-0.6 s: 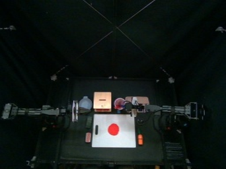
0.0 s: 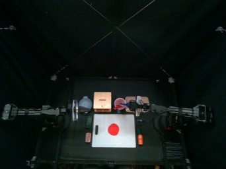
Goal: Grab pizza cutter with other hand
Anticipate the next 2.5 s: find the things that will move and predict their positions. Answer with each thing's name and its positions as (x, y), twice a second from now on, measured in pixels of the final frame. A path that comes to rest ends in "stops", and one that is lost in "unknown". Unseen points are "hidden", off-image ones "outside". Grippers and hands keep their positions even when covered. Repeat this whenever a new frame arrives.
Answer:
blue and red pizza cutter: (124, 105) (126, 105) (127, 108) (124, 114) (121, 118) (114, 120)
robot's left gripper: (87, 110) (87, 110) (89, 110) (88, 110) (92, 115) (100, 120)
robot's right gripper: (129, 105) (138, 105) (134, 110) (134, 115) (126, 120) (119, 121)

